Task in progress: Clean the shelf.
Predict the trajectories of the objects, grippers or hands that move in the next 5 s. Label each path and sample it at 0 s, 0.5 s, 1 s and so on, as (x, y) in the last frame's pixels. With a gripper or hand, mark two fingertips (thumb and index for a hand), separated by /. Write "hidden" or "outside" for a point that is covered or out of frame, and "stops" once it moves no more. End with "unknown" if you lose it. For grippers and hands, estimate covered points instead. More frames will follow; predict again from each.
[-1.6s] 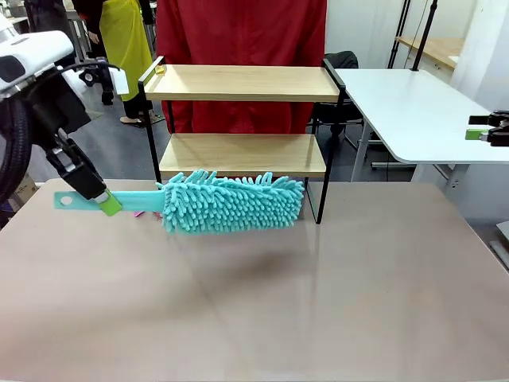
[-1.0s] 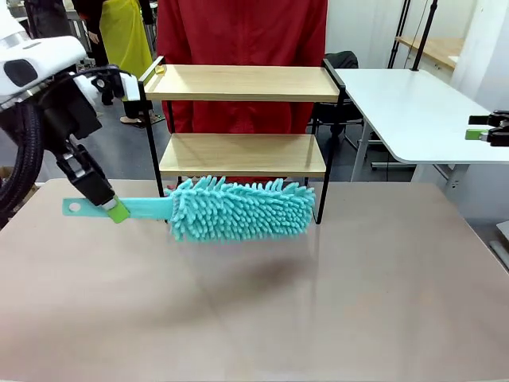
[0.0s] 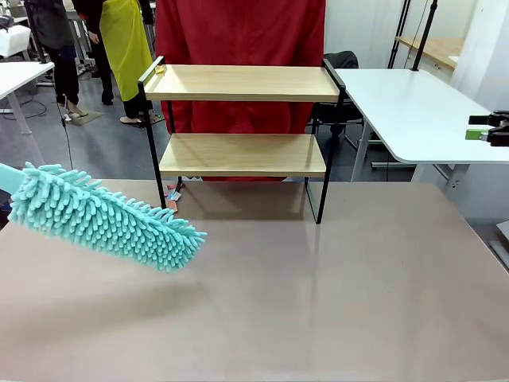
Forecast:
turquoise microfiber duster: (70, 207) (70, 207) (71, 207) (78, 207) (142, 204) (207, 204) (232, 207) (239, 208) stops
robot's left gripper: outside outside outside outside (37, 192)/(40, 188) (107, 208)/(109, 205) (126, 225)/(128, 221) (133, 225)/(135, 221) stops
robot's right gripper: (470, 122)/(467, 134) (470, 122)/(467, 134) (470, 122)/(467, 134) (468, 117)/(467, 129) (461, 78)/(482, 88) (421, 94)/(453, 101) (391, 111)/(418, 118) (394, 109)/(421, 116) (371, 128)/(393, 139) (342, 164)/(358, 176) (331, 182)/(346, 194)

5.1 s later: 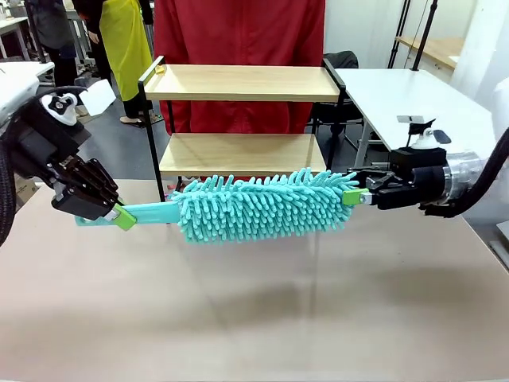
turquoise microfiber duster: (237, 208) (237, 208) (236, 209) (235, 210) (235, 210) (236, 209) (236, 208) (236, 208) (243, 185) (279, 110) (371, 30)
robot's left gripper: (132, 225)/(133, 221) (132, 225)/(133, 221) (131, 225)/(133, 221) (130, 225)/(132, 221) (130, 225)/(131, 221) (119, 232)/(129, 206) (117, 211)/(127, 189) (13, 144)/(35, 126) outside outside/(3, 129) outside/(2, 129)
robot's right gripper: (327, 184)/(343, 196) (306, 188)/(321, 204) (299, 195)/(308, 206) (295, 200)/(300, 209) (295, 203)/(298, 206) (295, 203)/(298, 207) (296, 203)/(298, 207) (296, 203)/(298, 207) (296, 203)/(298, 206) (334, 126)/(336, 130) (431, 35)/(430, 36)

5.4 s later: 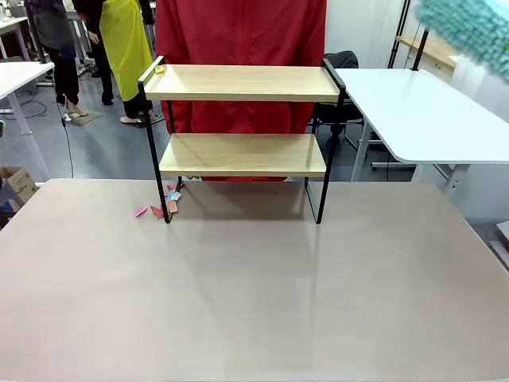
turquoise microfiber duster: (469, 22) (479, 54) (462, 112) (457, 129) (457, 129) (457, 129) (455, 128) stops
human hand: outside outside outside outside outside (418, 113)/(391, 148) (425, 97)/(403, 118) (421, 97)/(402, 114) stops
robot's right gripper: outside outside (490, 134)/(485, 133) (487, 141)/(482, 139) (487, 140)/(482, 139) (486, 140)/(482, 139) (486, 140)/(481, 139) (494, 142)/(477, 138) (493, 142)/(475, 137) outside outside

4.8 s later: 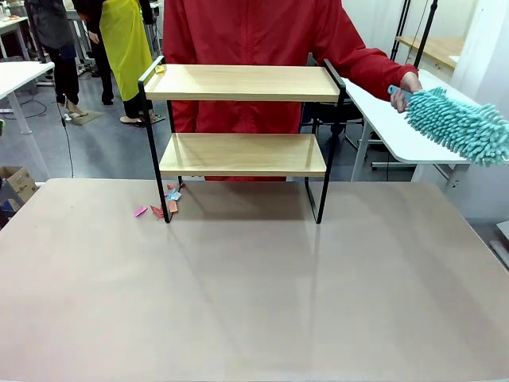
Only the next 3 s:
turquoise microfiber duster: (453, 124) (453, 129) (464, 120) (392, 142) hidden hidden hidden
human hand: (418, 94)/(402, 111) (418, 99)/(402, 116) (425, 93)/(409, 111) (365, 133)/(353, 137) outside outside outside

